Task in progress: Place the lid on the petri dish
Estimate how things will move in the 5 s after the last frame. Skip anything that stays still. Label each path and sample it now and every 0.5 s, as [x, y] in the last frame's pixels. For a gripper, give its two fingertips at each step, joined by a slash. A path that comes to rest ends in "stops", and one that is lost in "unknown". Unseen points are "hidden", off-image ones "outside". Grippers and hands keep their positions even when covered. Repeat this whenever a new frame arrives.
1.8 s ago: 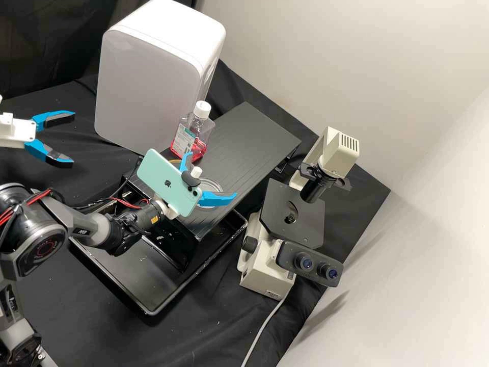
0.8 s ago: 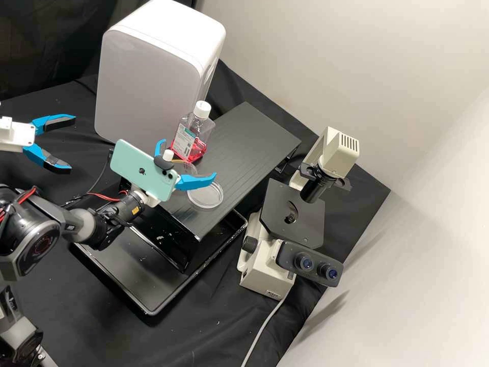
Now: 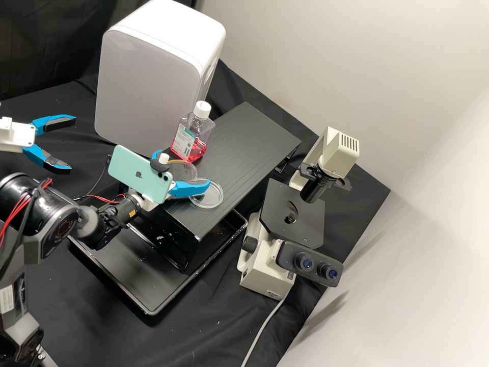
robot's right gripper: [207, 185]/[162, 154] [202, 178]/[172, 157] [202, 178]/[172, 158] [203, 179]/[173, 158] [211, 185]/[168, 152] [208, 181]/[163, 148] [206, 192]/[161, 156] [215, 212]/[175, 171] [215, 206]/[174, 166] [210, 201]/[167, 162] [212, 207]/[171, 166]

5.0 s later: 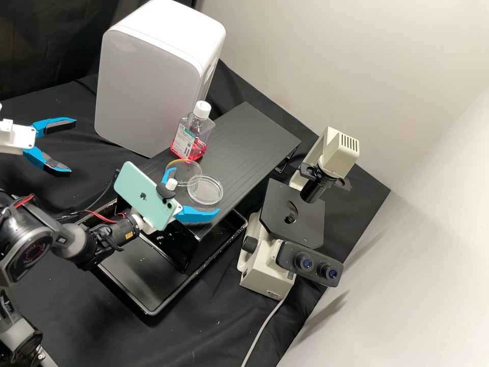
clear petri lid with yellow mark: [183, 173] [183, 173] [183, 173] [183, 173] [184, 173] [185, 173] [185, 173] [187, 174] [192, 176] [197, 178] [199, 178]
clear petri dish: [206, 190] [206, 190] [206, 190] [206, 190] [206, 190] [206, 190] [206, 190] [205, 190] [203, 187] [202, 184] [201, 181]
robot's right gripper: [216, 212]/[176, 172] [214, 206]/[173, 165] [210, 201]/[167, 162] [212, 207]/[172, 166] [207, 200]/[180, 171] [208, 200]/[181, 172] [208, 201]/[182, 172] [209, 200]/[183, 172] [213, 209]/[175, 165] [212, 211]/[174, 167] [211, 209]/[170, 166]

